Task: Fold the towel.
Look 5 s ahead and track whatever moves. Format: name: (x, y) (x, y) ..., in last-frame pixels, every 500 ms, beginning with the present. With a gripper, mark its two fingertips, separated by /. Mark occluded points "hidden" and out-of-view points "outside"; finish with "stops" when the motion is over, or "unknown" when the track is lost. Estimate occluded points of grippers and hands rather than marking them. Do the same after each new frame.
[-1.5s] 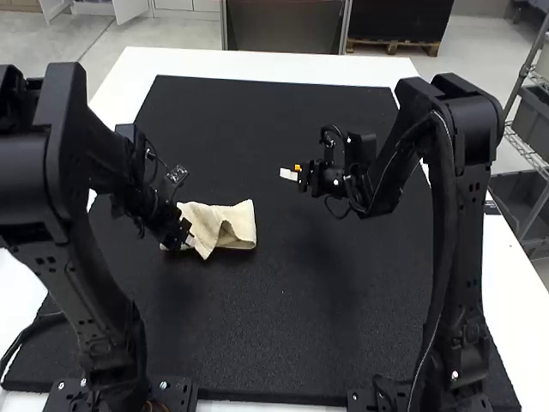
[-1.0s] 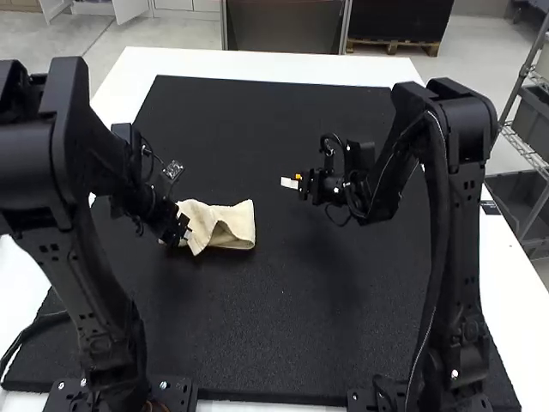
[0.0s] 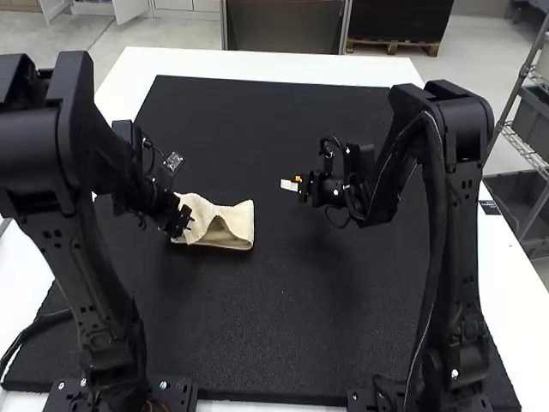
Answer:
robot's left gripper: (170, 203)/(195, 220) (173, 210)/(196, 223) (175, 214)/(198, 224) (177, 207)/(196, 217) (179, 202)/(194, 209) (186, 204)/(186, 204) (181, 197)/(181, 197) (172, 189)/(172, 189) (171, 195)/(172, 195) (156, 188)/(183, 201) (149, 187)/(161, 192)

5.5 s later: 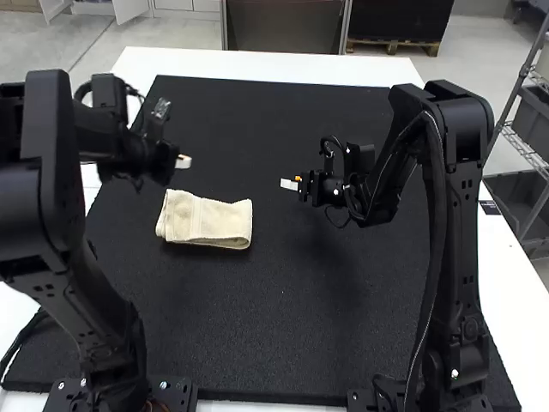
robot's left gripper: (187, 161)/(187, 161) (206, 182)/(206, 182) (208, 204)/(208, 204) (209, 213)/(209, 213) (210, 225)/(210, 225) (202, 170)/(205, 171) (168, 90)/(199, 104) (135, 73)/(178, 86) (130, 94)/(175, 105) (128, 116)/(175, 126) (135, 149)/(179, 158)
robot's right gripper: (283, 182)/(297, 175) (284, 185)/(298, 178) (284, 185)/(298, 178) (288, 183)/(302, 177) (289, 184)/(304, 179) (290, 164)/(304, 158) (337, 87)/(363, 84) (395, 65)/(437, 60) (413, 89)/(462, 82) (432, 116)/(488, 108) (417, 151)/(464, 148)

